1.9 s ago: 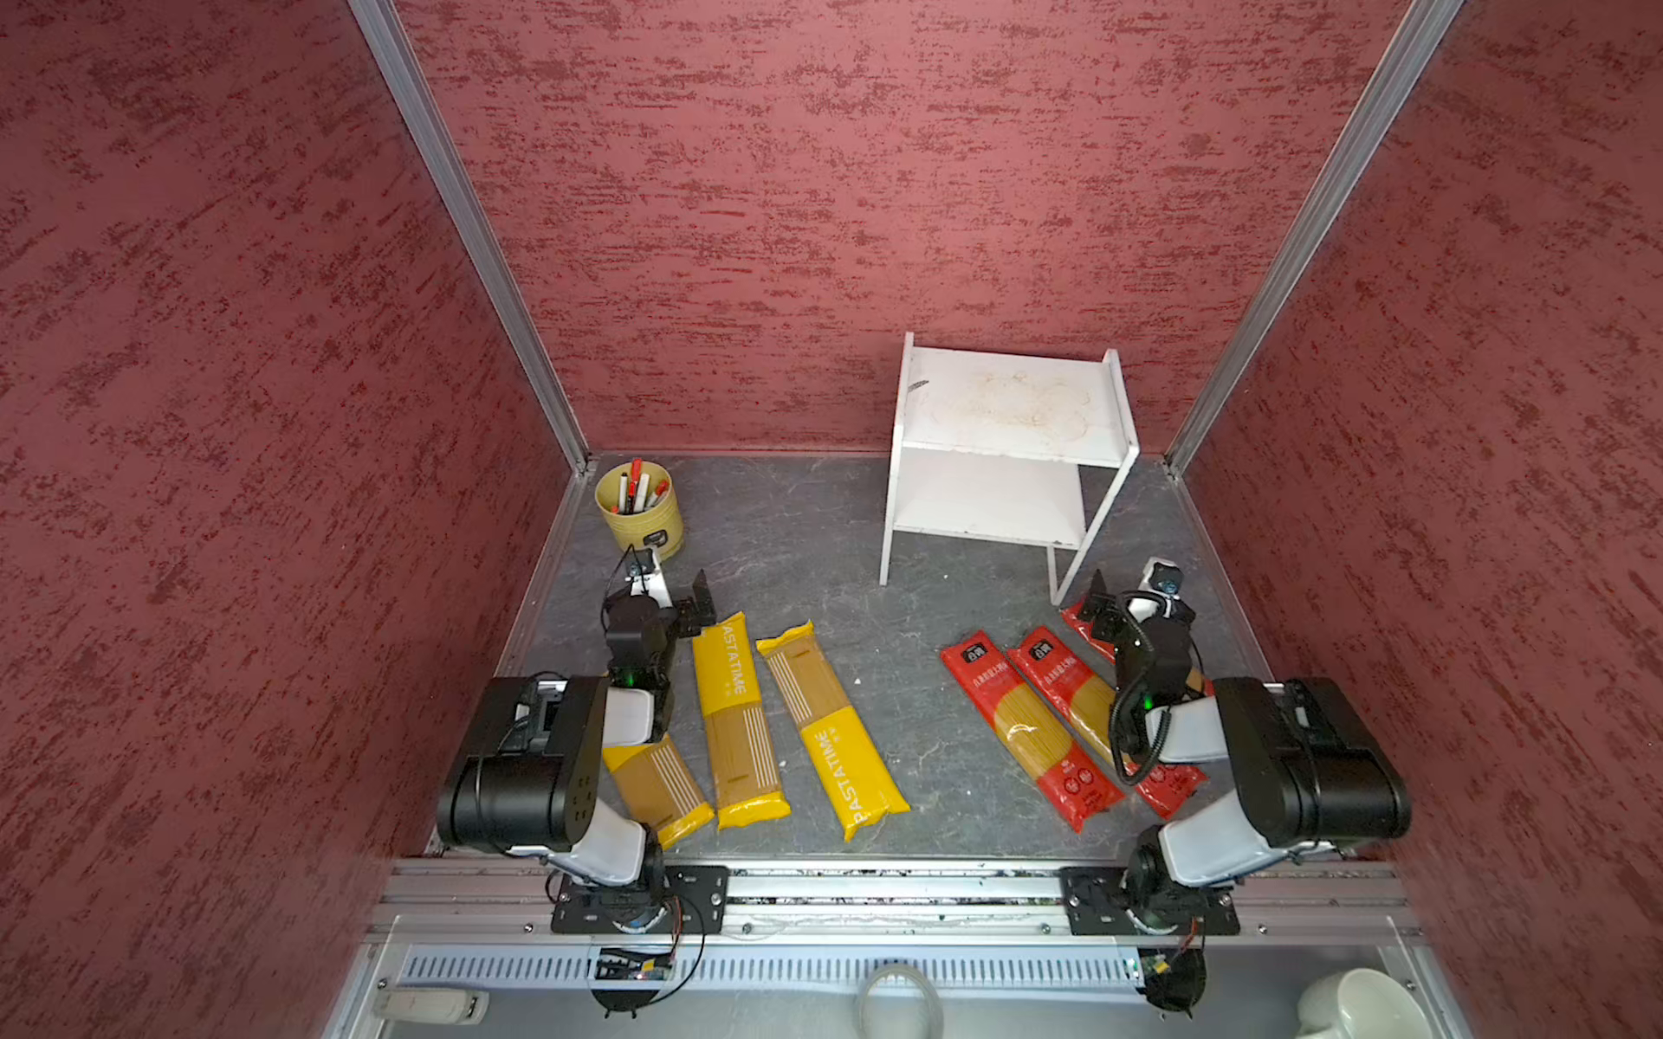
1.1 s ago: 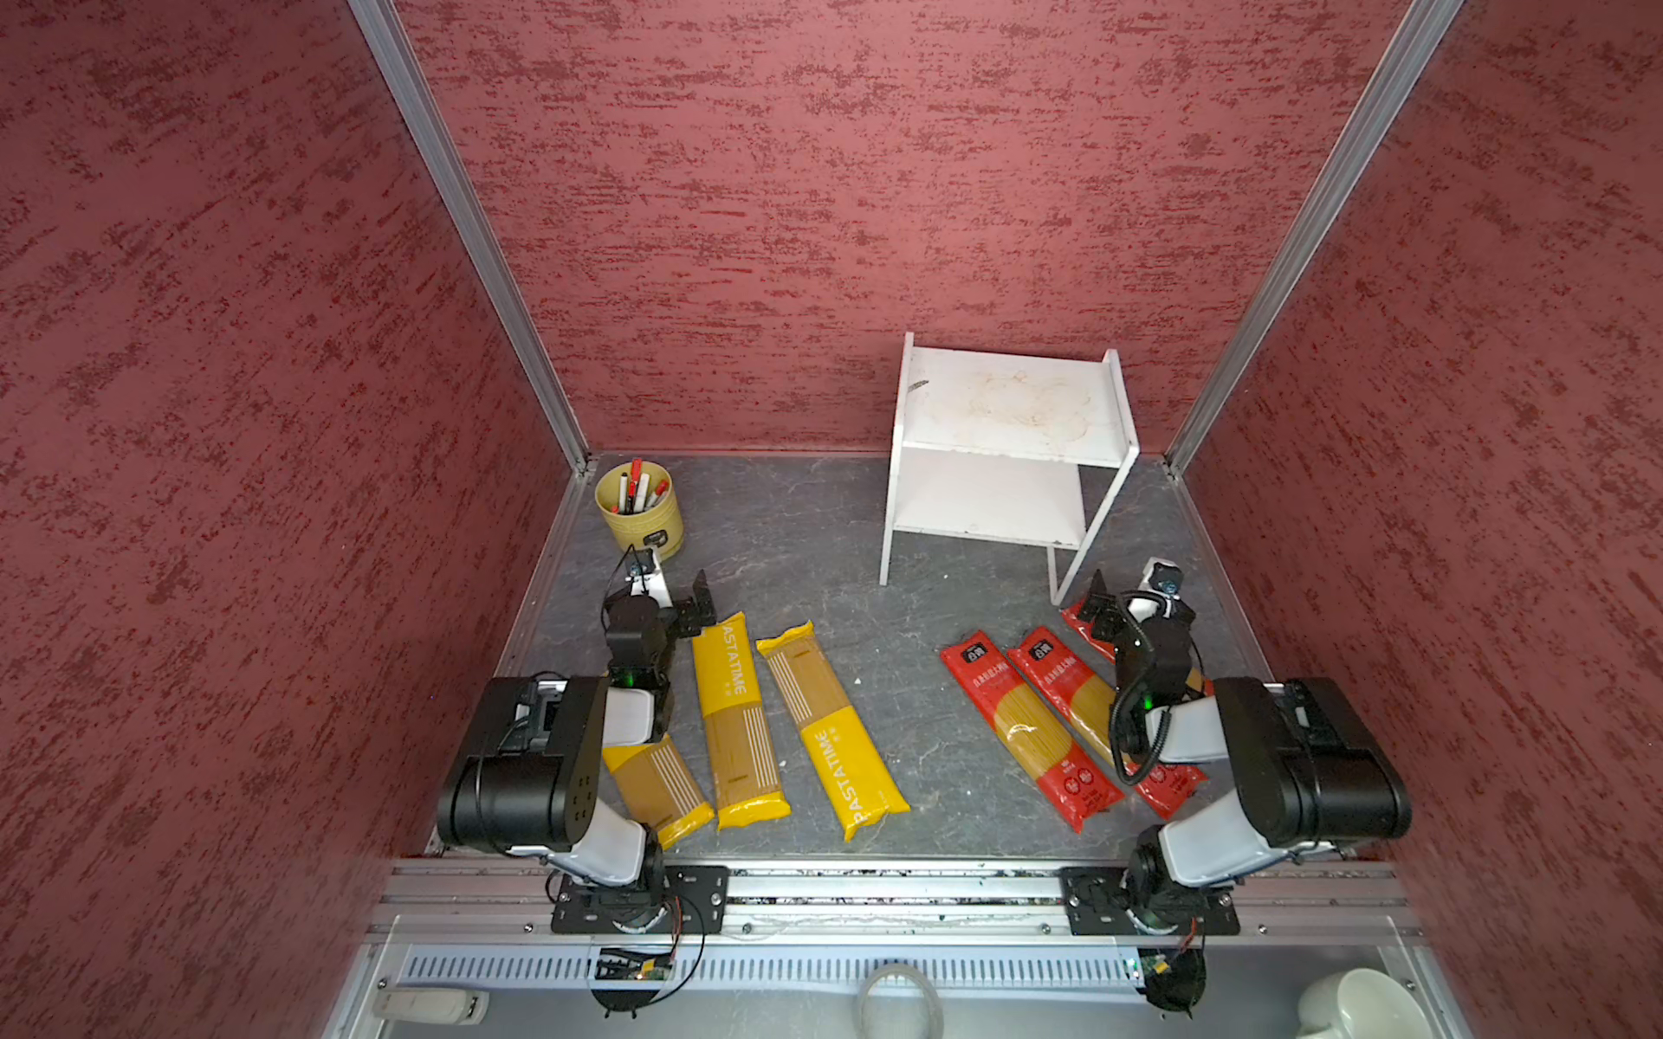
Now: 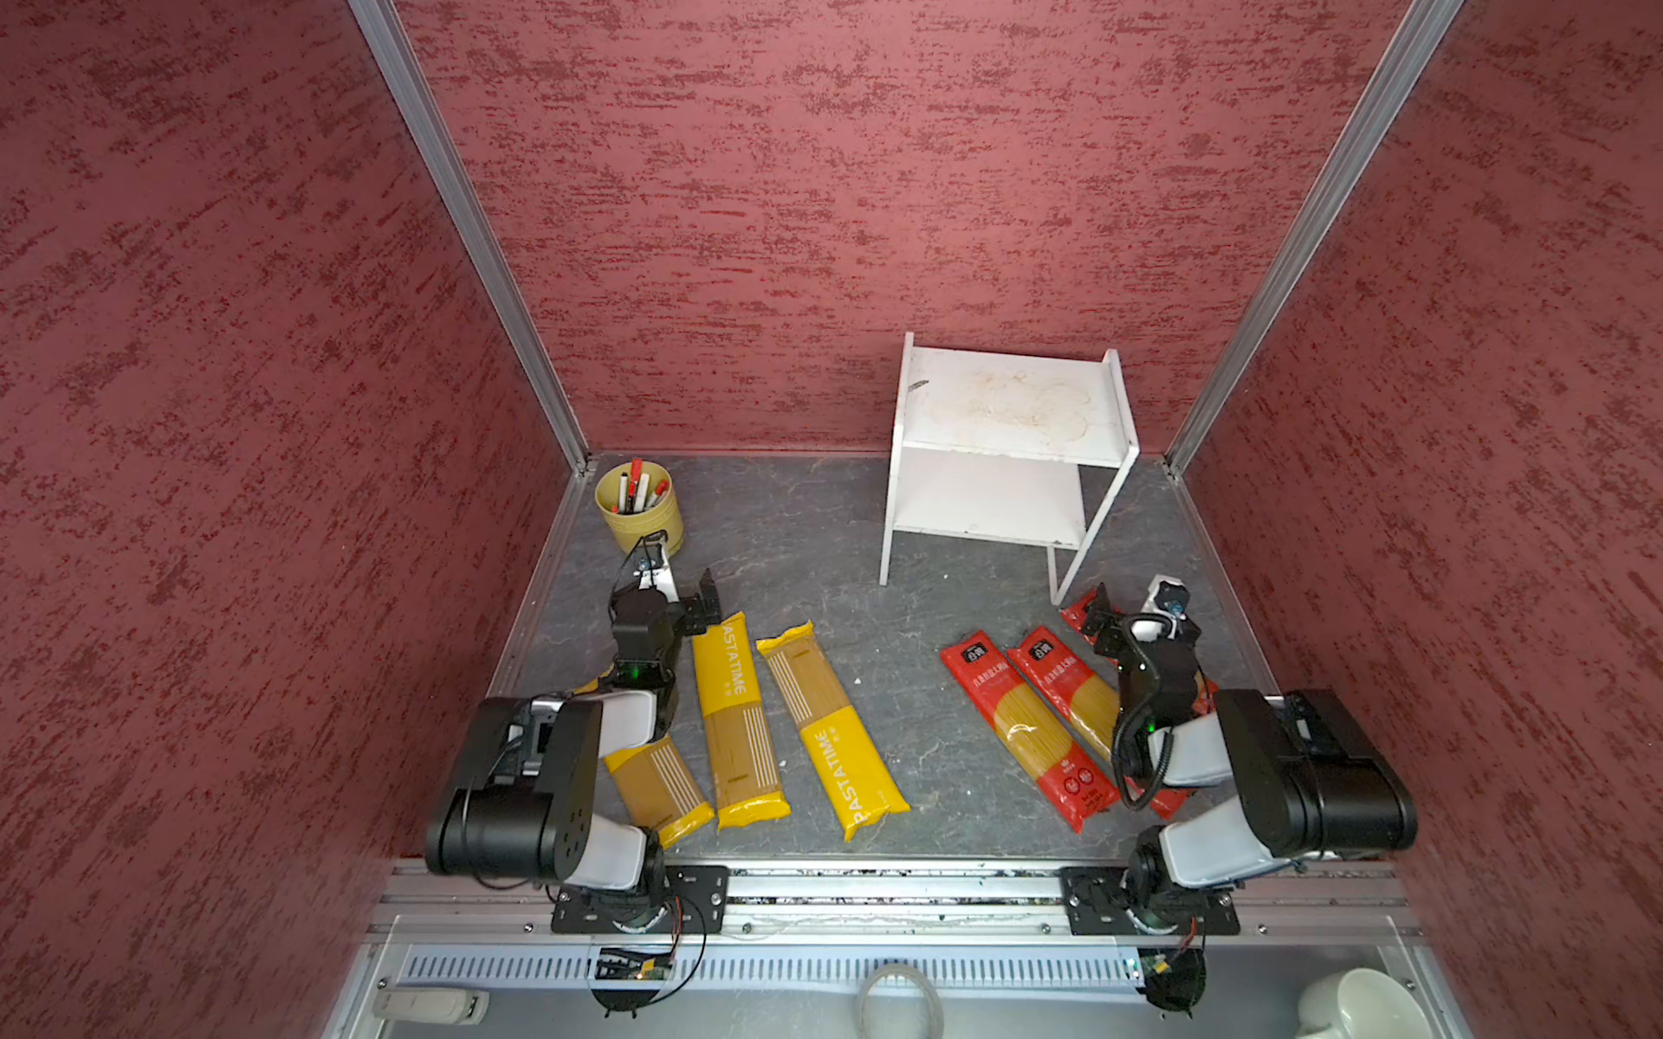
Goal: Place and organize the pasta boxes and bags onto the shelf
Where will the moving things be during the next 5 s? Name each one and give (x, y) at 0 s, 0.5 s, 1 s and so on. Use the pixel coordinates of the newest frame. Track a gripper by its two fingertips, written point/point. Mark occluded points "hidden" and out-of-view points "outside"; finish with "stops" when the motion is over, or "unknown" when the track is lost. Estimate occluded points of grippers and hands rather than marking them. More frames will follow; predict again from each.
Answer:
yellow spaghetti bag: (831, 730) (831, 730) (831, 730) (831, 730) (832, 730) (834, 727) (839, 719) (833, 715) (850, 690) (870, 655) (895, 617)
robot's left gripper: (646, 579)/(707, 572) (645, 566)/(711, 550) (687, 605)/(740, 579) (781, 680)/(833, 666) (772, 732)/(810, 712) (805, 715)/(826, 700) (815, 702)/(823, 697) (798, 697)/(814, 682) (778, 655)/(802, 637) (819, 618)/(848, 618) (837, 596)/(863, 605)
robot's right gripper: (1105, 587)/(1168, 604) (1166, 533)/(1224, 573) (1079, 604)/(1115, 631) (941, 662)/(978, 669) (862, 689)/(883, 691) (840, 705)/(854, 708) (832, 697)/(846, 702) (834, 692)/(839, 694) (847, 678)/(850, 678) (863, 643)/(865, 641) (907, 606)/(909, 604)

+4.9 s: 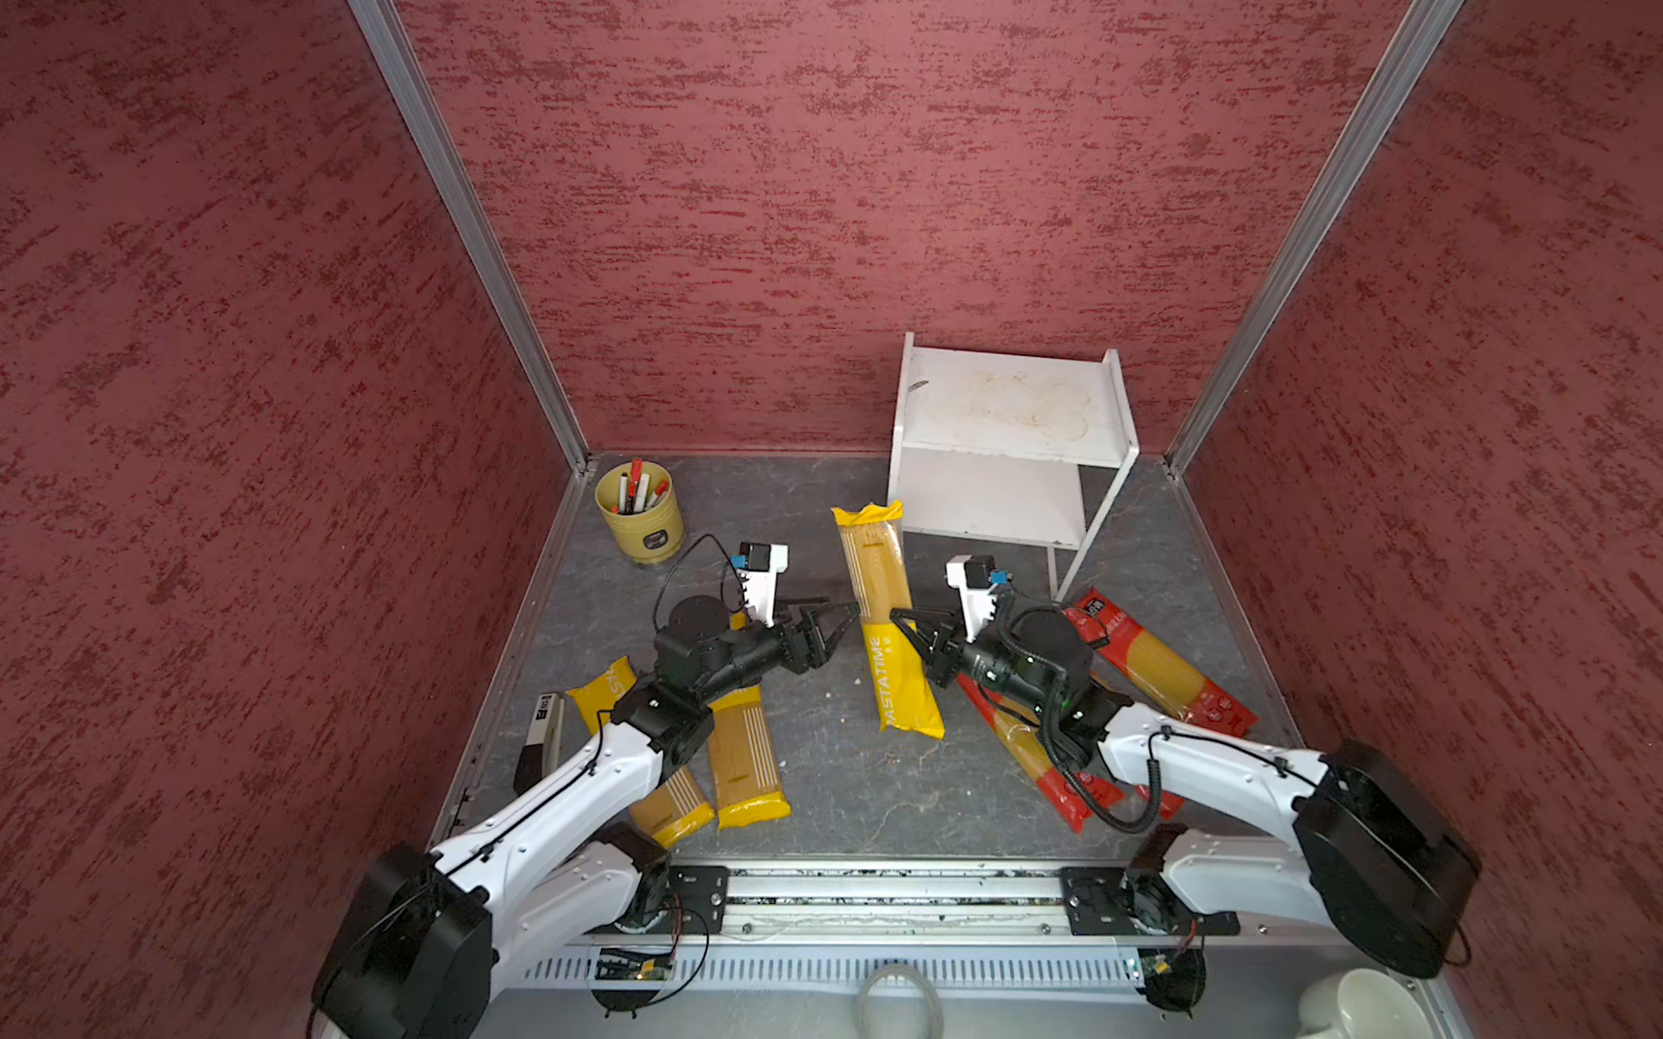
yellow spaghetti bag: (889, 621) (912, 605) (913, 608) (913, 602) (909, 563) (933, 539) (948, 488) (980, 384) (963, 399) (959, 395) (949, 395)
robot's left gripper: (830, 600)/(857, 608) (870, 573)/(889, 587) (906, 579)/(914, 591) (913, 575)/(920, 583) (913, 519)/(918, 522) (931, 503)/(935, 504) (929, 454)/(943, 451) (848, 491)/(869, 482) (861, 518)/(884, 509) (881, 532)/(904, 524) (879, 539)/(905, 531)
robot's right gripper: (894, 611)/(896, 609) (920, 597)/(922, 595) (917, 608)/(918, 605) (929, 609)/(933, 598) (933, 659)/(940, 640) (943, 635)/(944, 623) (948, 580)/(948, 577) (965, 456)/(966, 461) (958, 442)/(960, 457) (965, 450)/(965, 456) (951, 443)/(951, 449)

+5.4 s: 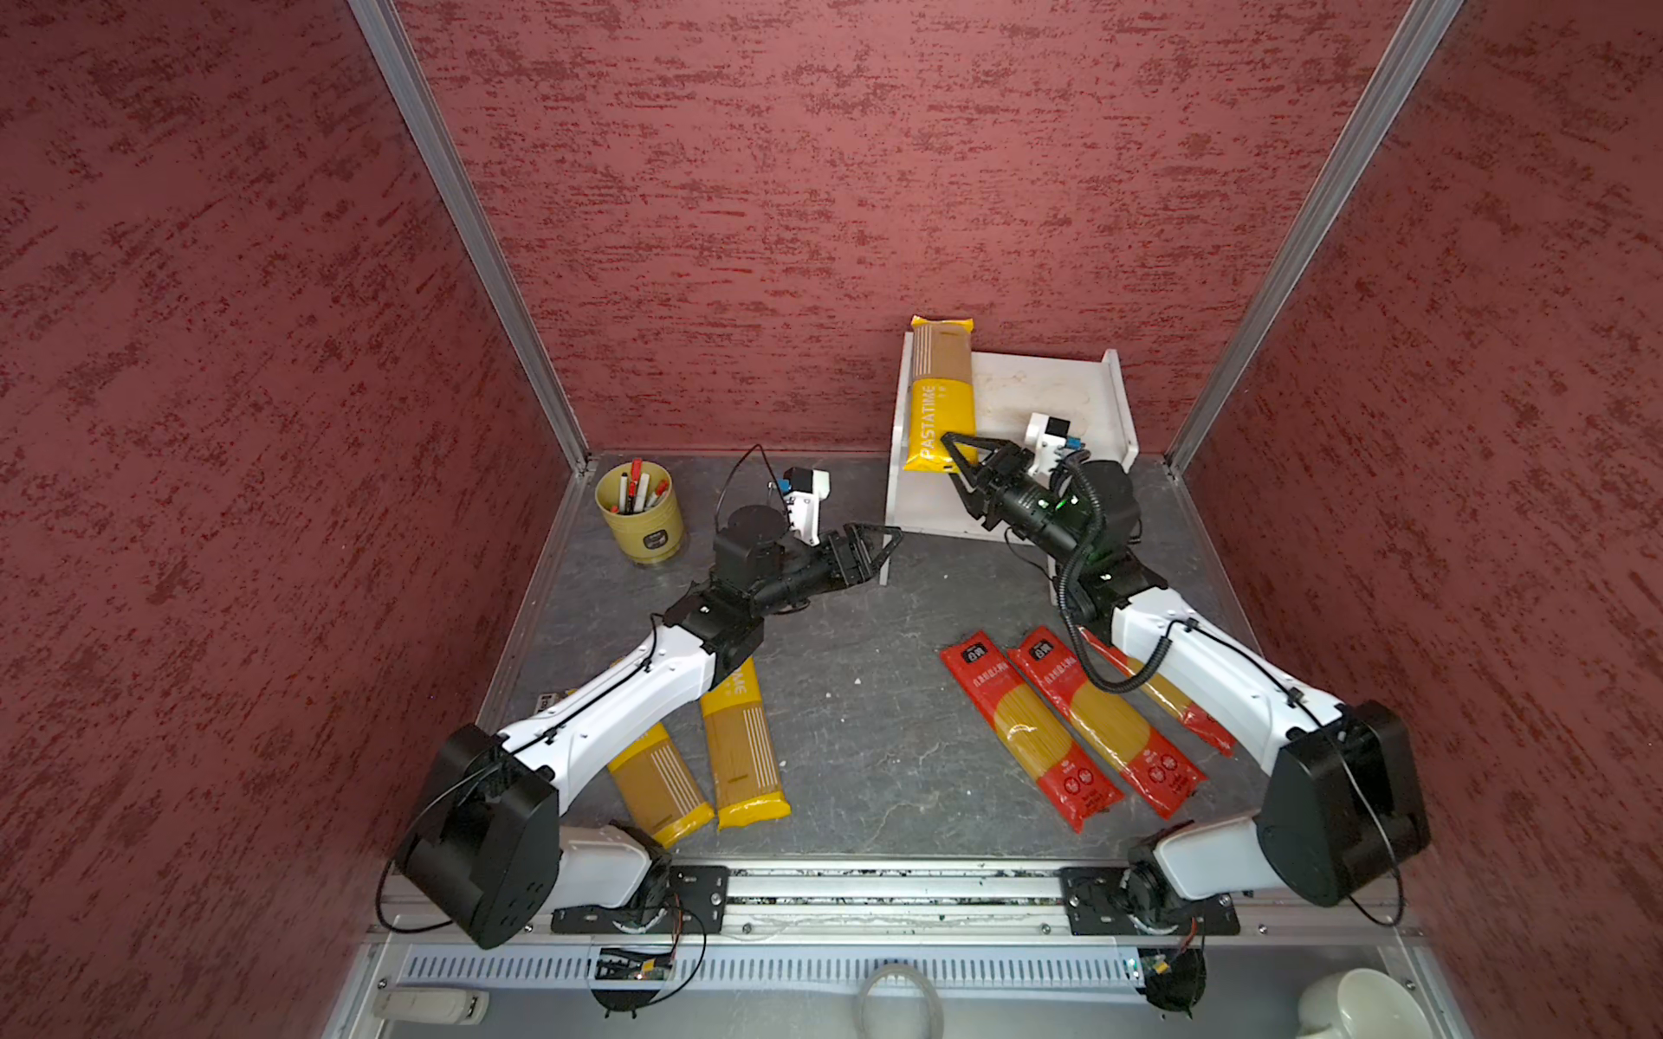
yellow spaghetti bag: (735, 720) (735, 720) (735, 720) (735, 720) (740, 717) (774, 702) (817, 683) (820, 681) (823, 679) (828, 648) (842, 602)
robot's left gripper: (872, 542)/(899, 534) (827, 554)/(857, 545) (795, 573)/(830, 561) (720, 663)/(758, 636) (700, 736)/(734, 703) (748, 704)/(775, 681) (779, 692)/(802, 672) (797, 687)/(804, 681) (789, 678)/(798, 669) (763, 595)/(780, 580) (802, 585)/(824, 588)
robot's right gripper: (946, 436)/(944, 455) (947, 464)/(948, 474) (945, 469)/(945, 483) (878, 602)/(888, 609) (782, 669)/(797, 671) (779, 687)/(793, 690) (852, 683)/(866, 690) (828, 673)/(835, 677) (834, 675)/(836, 678) (839, 649)/(840, 649) (851, 596)/(852, 595)

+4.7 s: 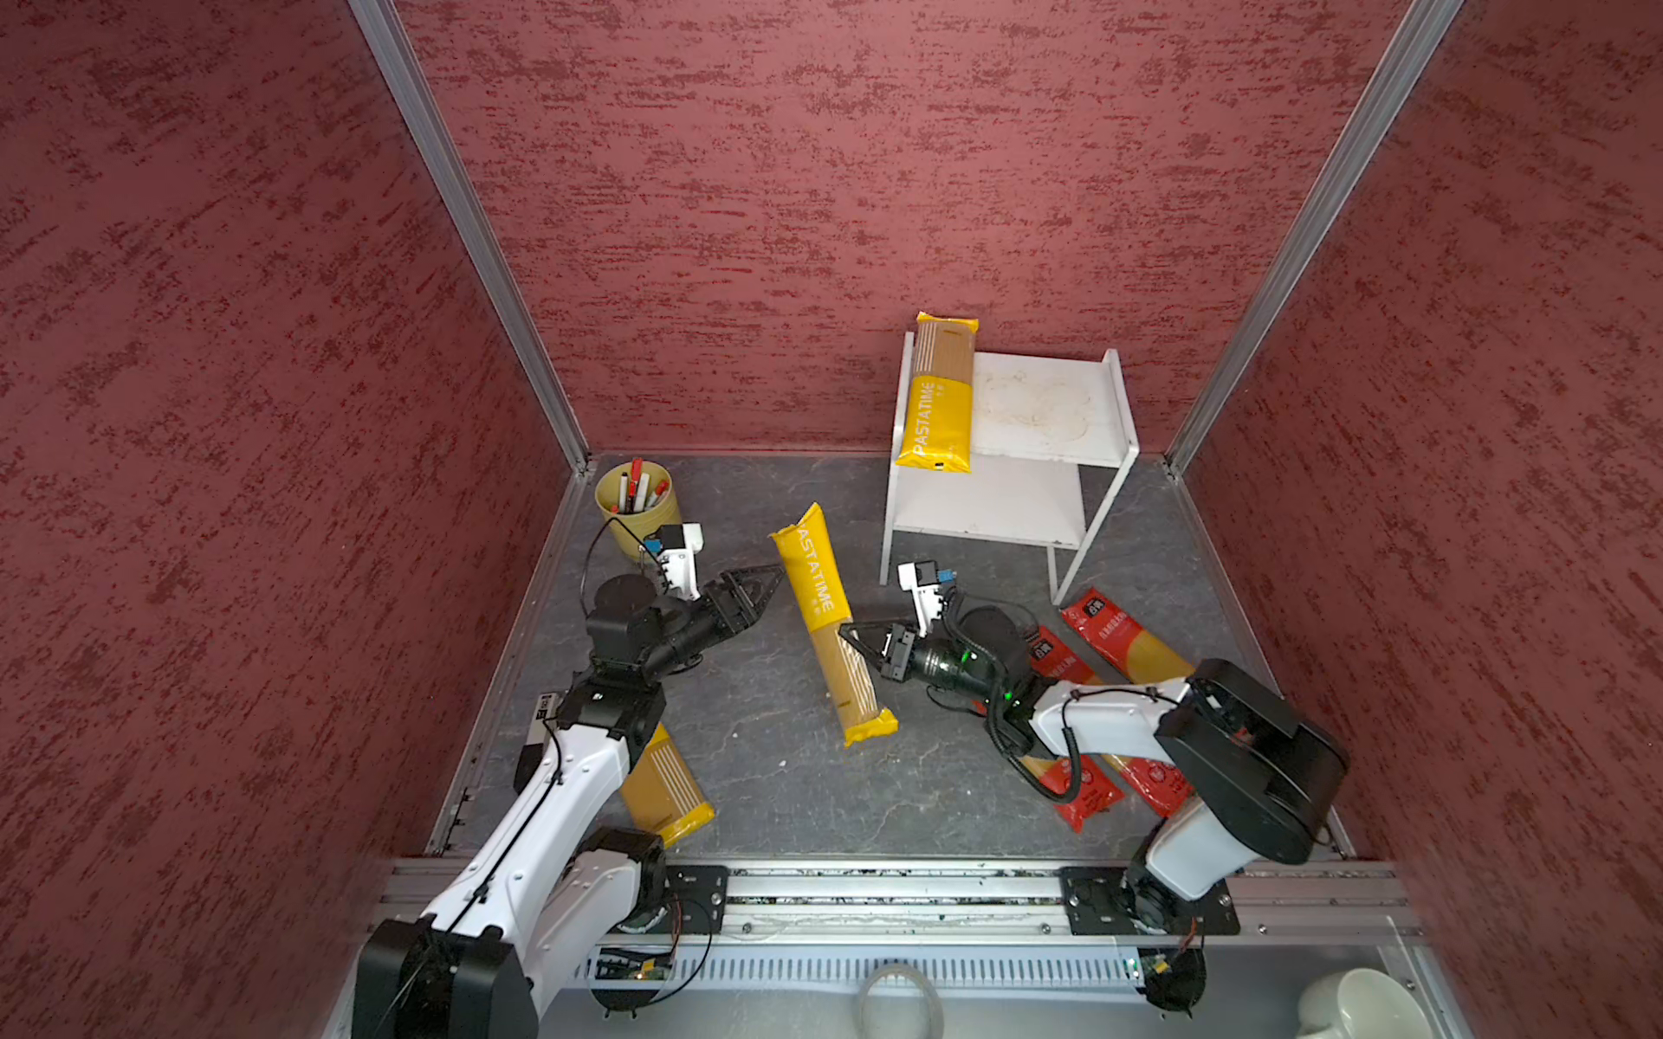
yellow spaghetti bag: (831, 623) (851, 583) (870, 543) (883, 540) (894, 540) (903, 527) (909, 514) (919, 447) (1008, 362) (1008, 387) (1013, 400)
robot's left gripper: (763, 581)/(782, 571) (819, 572)/(840, 582) (847, 543)/(861, 562) (883, 529)/(887, 540) (895, 528)/(898, 534) (901, 508)/(905, 511) (910, 501)/(913, 503) (878, 457)/(889, 464) (895, 513)/(911, 522) (902, 535)/(922, 544) (908, 539)/(928, 548)
robot's right gripper: (844, 625)/(845, 625) (871, 575)/(871, 574) (893, 562)/(892, 561) (910, 555)/(910, 554) (925, 564)/(925, 554) (929, 612)/(936, 596) (927, 596)/(927, 593) (927, 542)/(928, 539) (1011, 421)/(1015, 424) (1005, 429)/(1007, 437) (1031, 439)/(1032, 464)

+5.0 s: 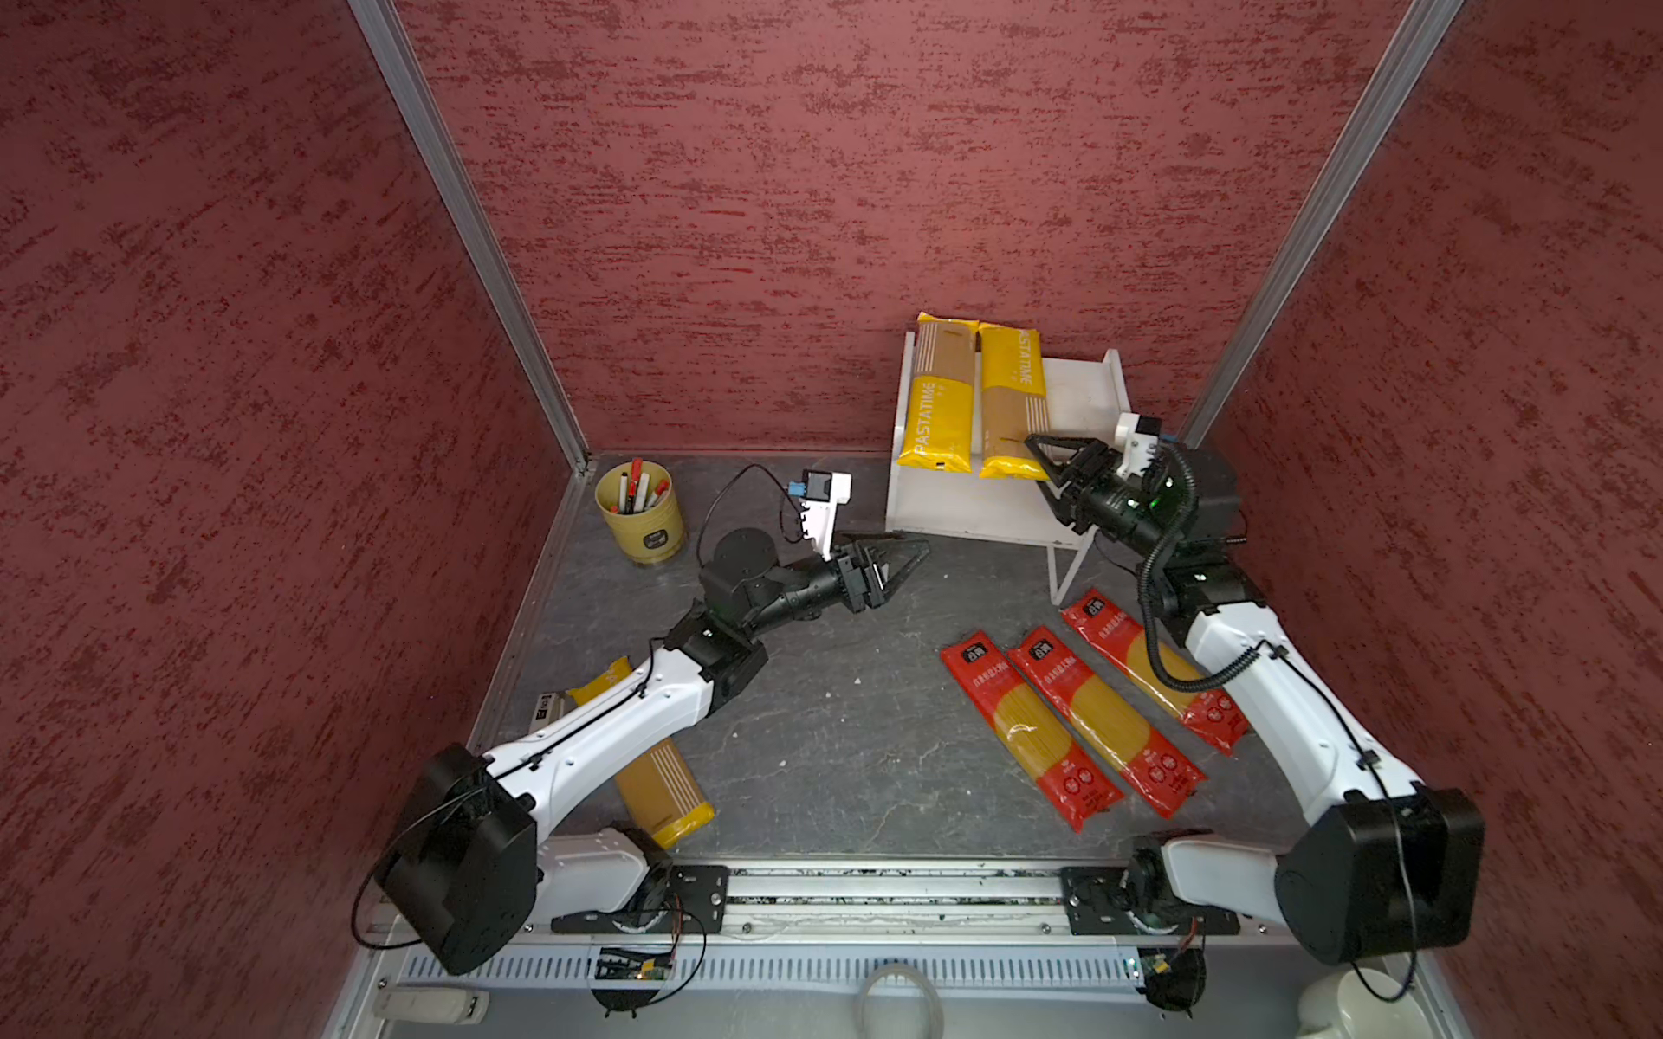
yellow spaghetti bag: (642, 753) (642, 753) (642, 753) (642, 753) (642, 753) (642, 753) (642, 753) (642, 753) (671, 722) (690, 702) (691, 701)
robot's left gripper: (907, 538)/(928, 548) (919, 549)/(940, 558) (919, 548)/(940, 558) (919, 550)/(942, 560) (903, 555)/(930, 563) (806, 617)/(839, 606) (683, 678)/(715, 649) (604, 758)/(640, 698) (651, 755)/(684, 703) (691, 705)/(732, 661) (663, 754)/(697, 702)
robot's right gripper: (1030, 439)/(1032, 462) (1030, 448)/(1030, 463) (1025, 453)/(1025, 459) (1014, 452)/(1014, 458) (1023, 489)/(1025, 509) (954, 599)/(965, 611) (815, 677)/(830, 678) (732, 698)/(748, 694) (741, 699)/(757, 696) (774, 671)/(792, 669) (734, 659)/(758, 653)

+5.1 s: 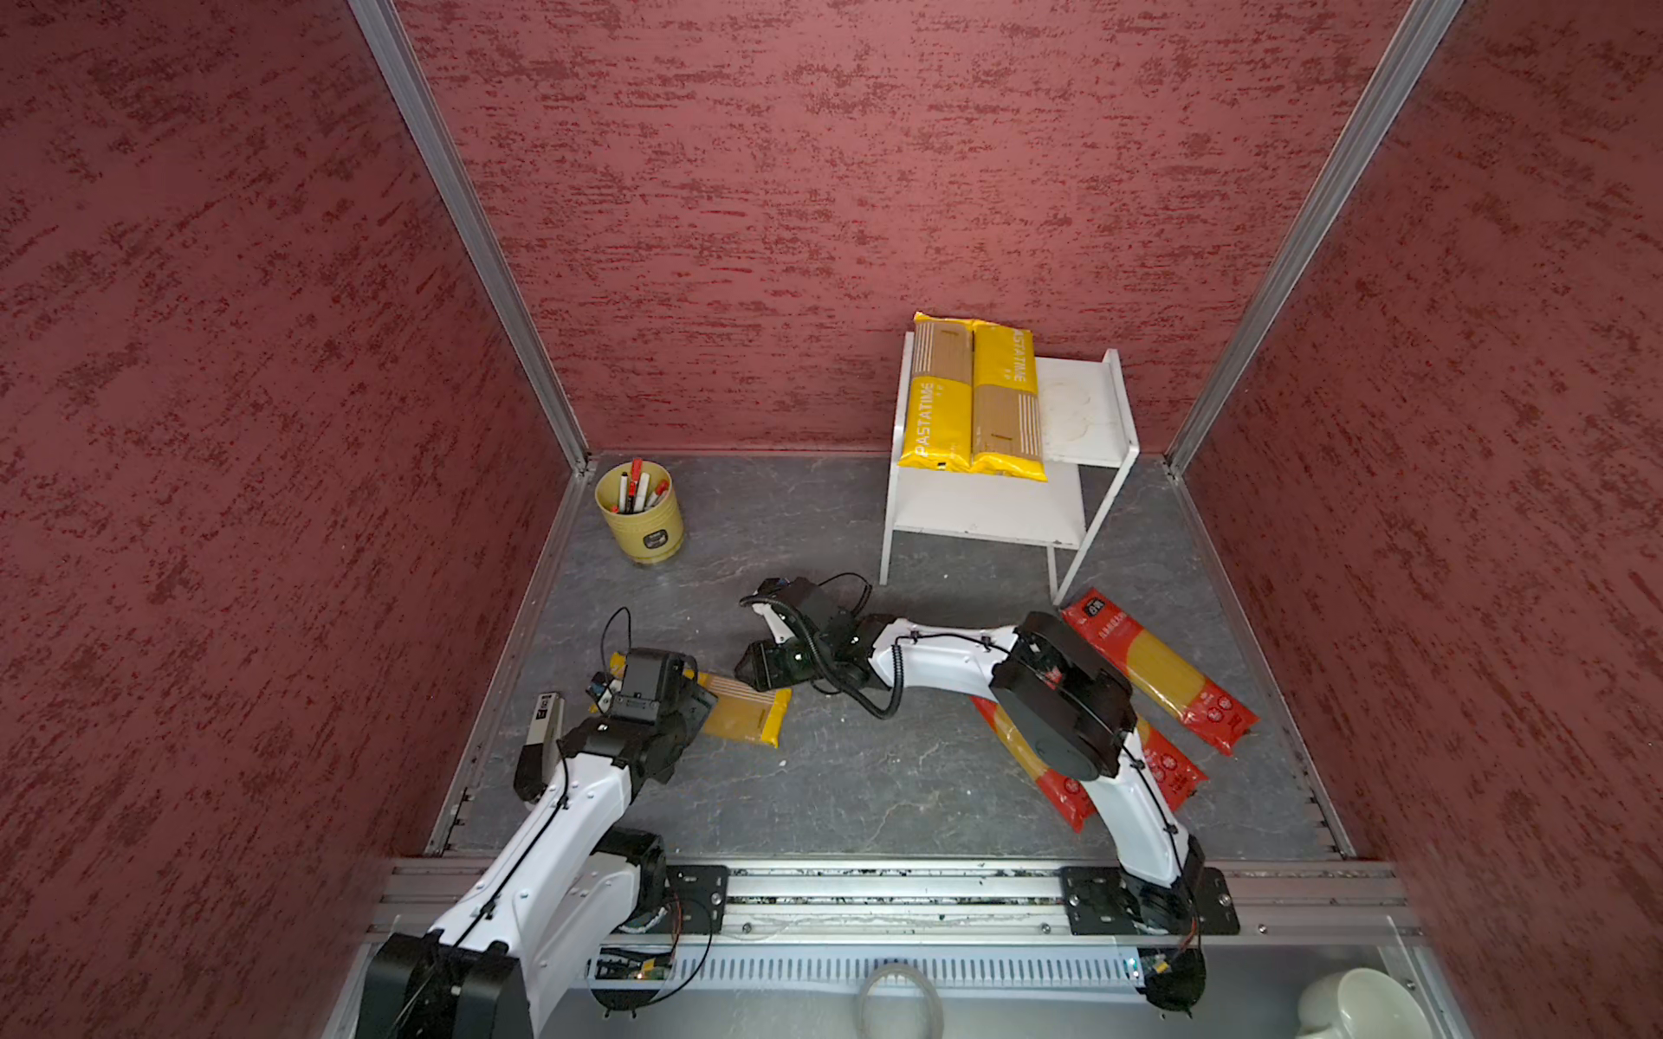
yellow spaghetti bag: (691, 701) (761, 686) (782, 683) (782, 683) (783, 681) (793, 669) (822, 613) (868, 561) (886, 558) (912, 538) (935, 532)
robot's left gripper: (671, 747)/(702, 699) (736, 692)/(771, 662) (737, 682)/(769, 656) (756, 687)/(776, 671) (763, 685)/(774, 675) (746, 642)/(761, 623) (768, 605)/(791, 594) (830, 587)/(855, 598) (887, 568)/(900, 586) (918, 556)/(923, 566) (941, 550)/(946, 558)
robot's right gripper: (737, 673)/(760, 668) (784, 737)/(801, 735) (800, 681)/(818, 689) (796, 674)/(812, 687) (797, 674)/(800, 676) (802, 668)/(804, 669) (826, 627)/(828, 626) (883, 571)/(884, 569) (908, 566)/(909, 564) (931, 550)/(932, 548) (956, 547)/(959, 541)

